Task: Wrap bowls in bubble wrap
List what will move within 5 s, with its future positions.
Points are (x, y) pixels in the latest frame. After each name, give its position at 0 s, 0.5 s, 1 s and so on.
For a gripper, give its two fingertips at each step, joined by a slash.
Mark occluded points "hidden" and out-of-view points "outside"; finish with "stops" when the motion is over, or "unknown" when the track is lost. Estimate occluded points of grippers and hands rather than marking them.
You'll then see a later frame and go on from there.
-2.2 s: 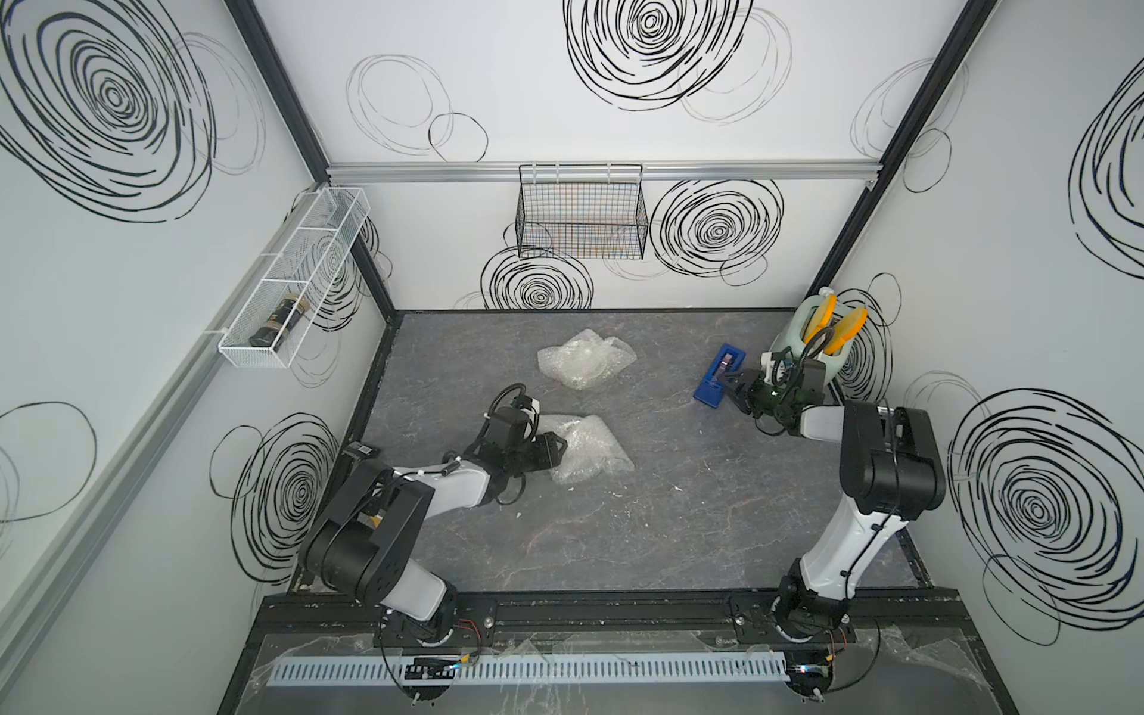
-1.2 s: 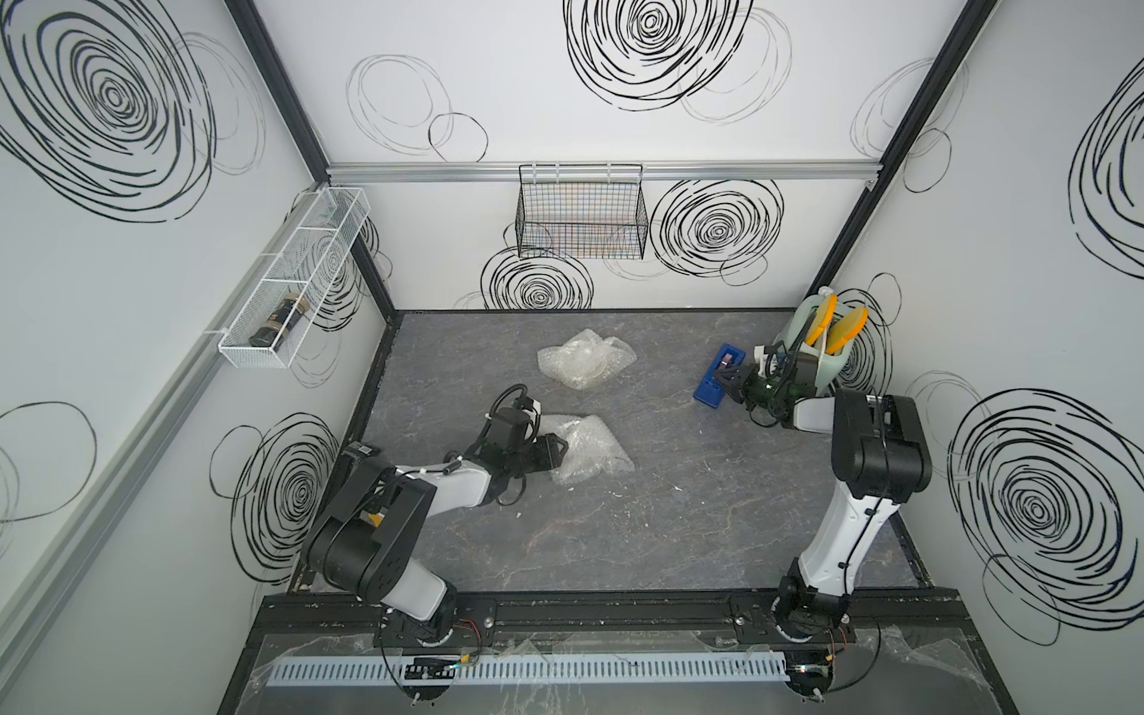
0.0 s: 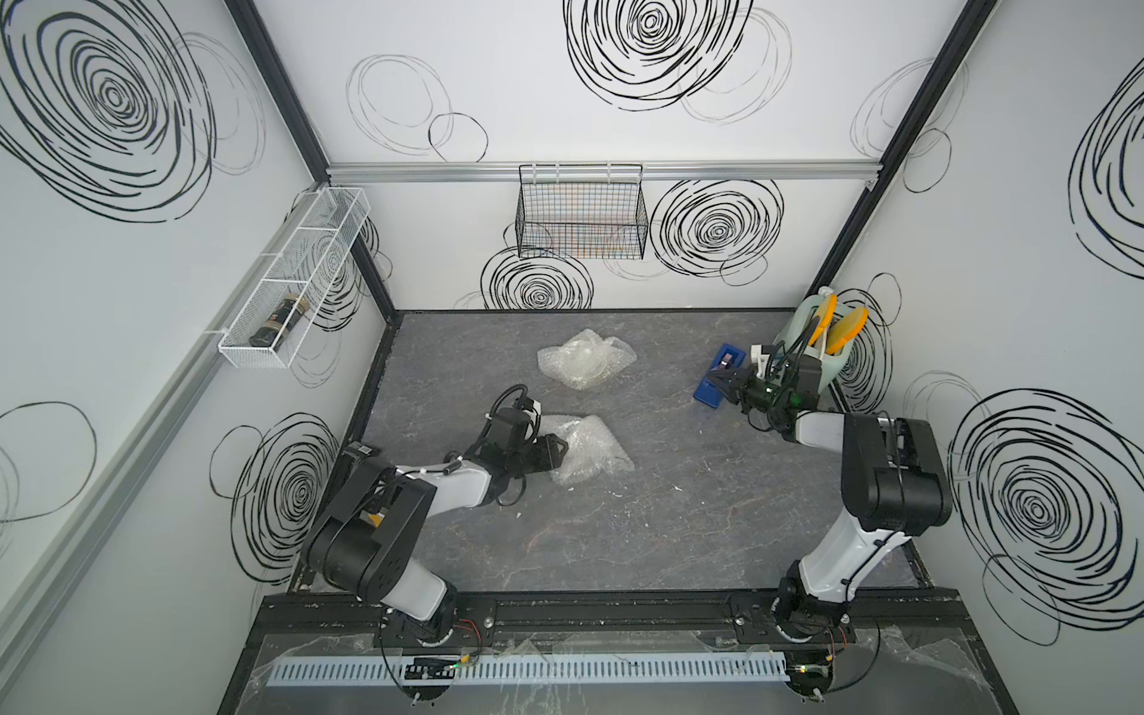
robot's right gripper: (707, 373)/(708, 374) (697, 399)/(697, 400) (697, 413)/(697, 414) (697, 413)/(698, 414) (697, 414)/(697, 415) (692, 425)/(692, 426) (650, 404)/(650, 405) (570, 419)/(571, 419) (572, 445)/(573, 445) stops

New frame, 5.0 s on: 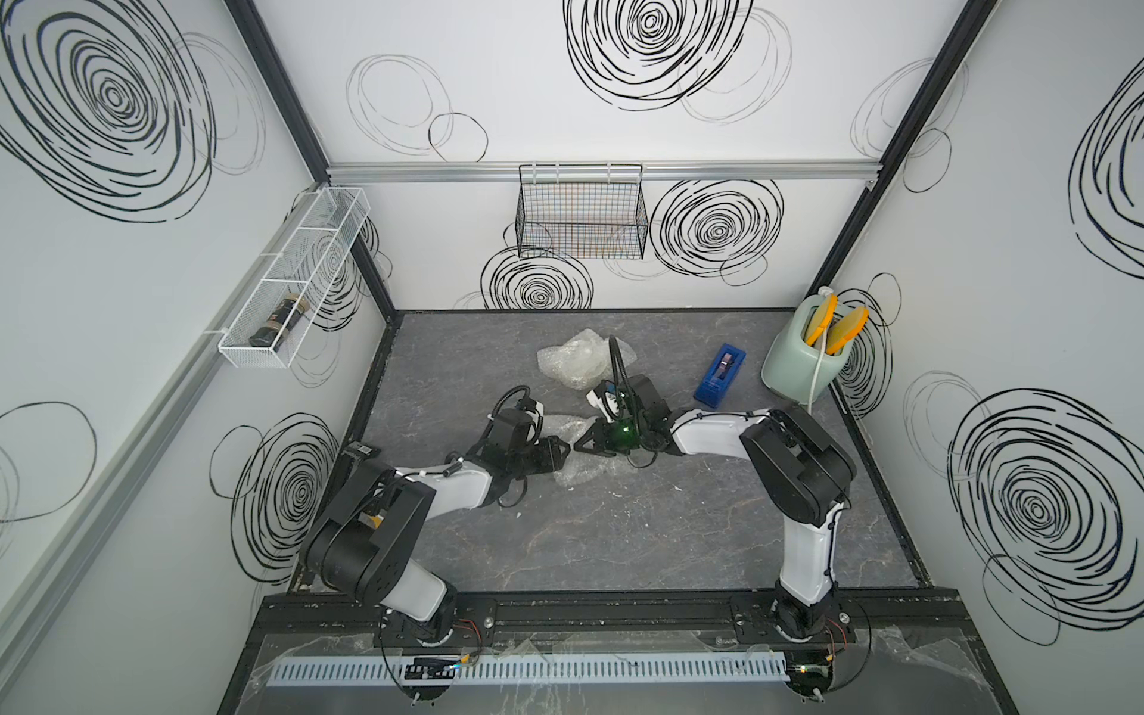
robot's right gripper: (576, 446)/(577, 446) (578, 444)/(579, 444) (579, 443)/(580, 443) (579, 444)/(580, 444) (579, 444)/(581, 444) (576, 443)/(584, 445) (577, 442)/(588, 445) (581, 441)/(593, 445) (583, 442)/(597, 446) (587, 440)/(602, 444) (589, 432)/(599, 434)

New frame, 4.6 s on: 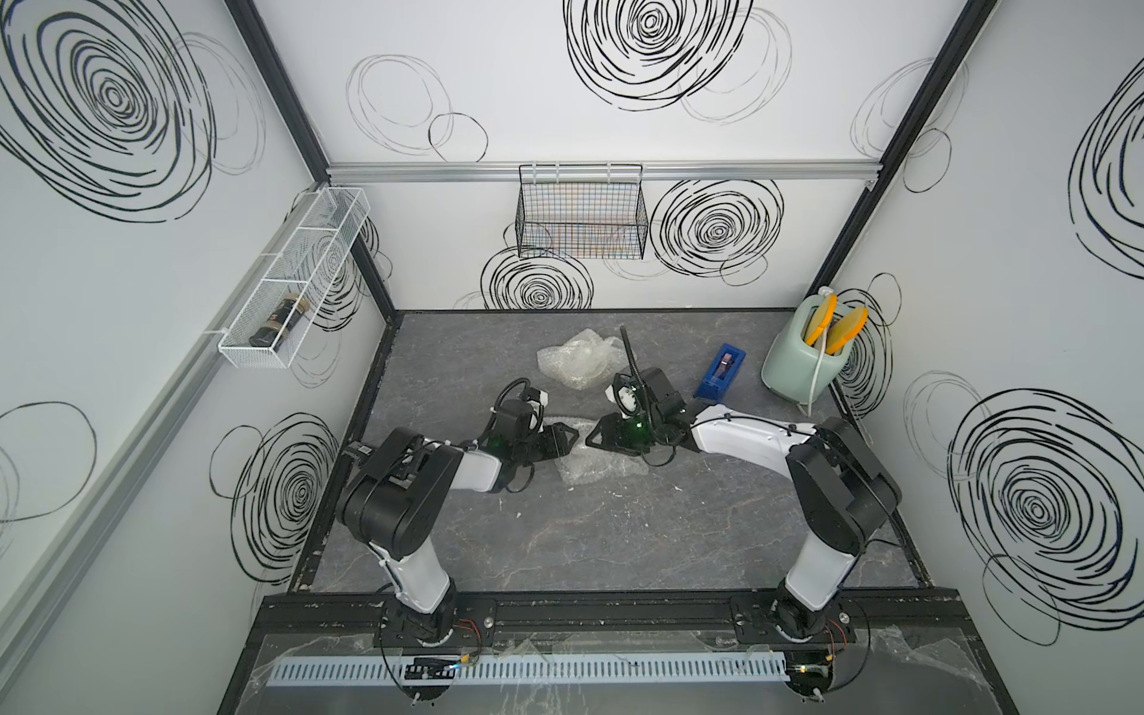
robot's left gripper: (560, 438)/(577, 434) (559, 437)/(577, 433) (559, 437)/(577, 433) (551, 430)/(581, 423) (567, 441)/(586, 438) (571, 439)/(583, 438) (566, 438)/(587, 434) (563, 433)/(583, 428) (543, 419)/(575, 412) (472, 426)/(512, 412) (495, 446)/(530, 436)
robot's right gripper: (587, 441)/(603, 445) (586, 433)/(592, 435) (587, 453)/(590, 454) (587, 453)/(590, 453) (586, 453)/(590, 453) (586, 452)/(590, 452) (589, 437)/(593, 438) (584, 446)/(588, 447) (594, 416)/(606, 416) (682, 411)/(701, 411) (586, 430)/(589, 429)

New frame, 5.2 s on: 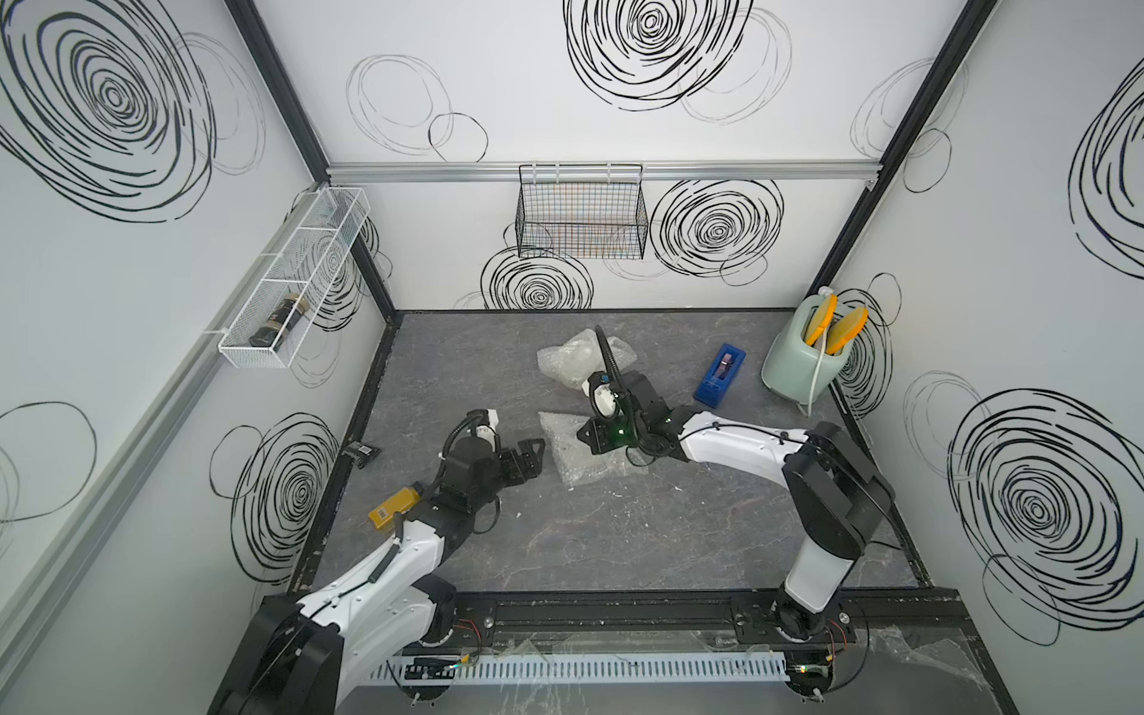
robot's left gripper: (509, 450)/(542, 441) (536, 442)/(567, 434) (554, 442)/(583, 437) (570, 430)/(582, 430) (573, 433)/(578, 433) (572, 436)/(576, 436) (565, 429)/(580, 429) (525, 424)/(561, 417) (433, 433)/(478, 418) (430, 427)/(478, 420) (433, 403)/(478, 400)
robot's right gripper: (578, 435)/(580, 434) (579, 453)/(581, 452) (578, 452)/(580, 452) (579, 455)/(581, 454) (581, 454)/(583, 454) (579, 454)/(586, 451) (599, 419)/(612, 415) (642, 410)/(655, 409) (722, 410)/(758, 413) (747, 419)/(789, 429) (742, 405)/(784, 411)

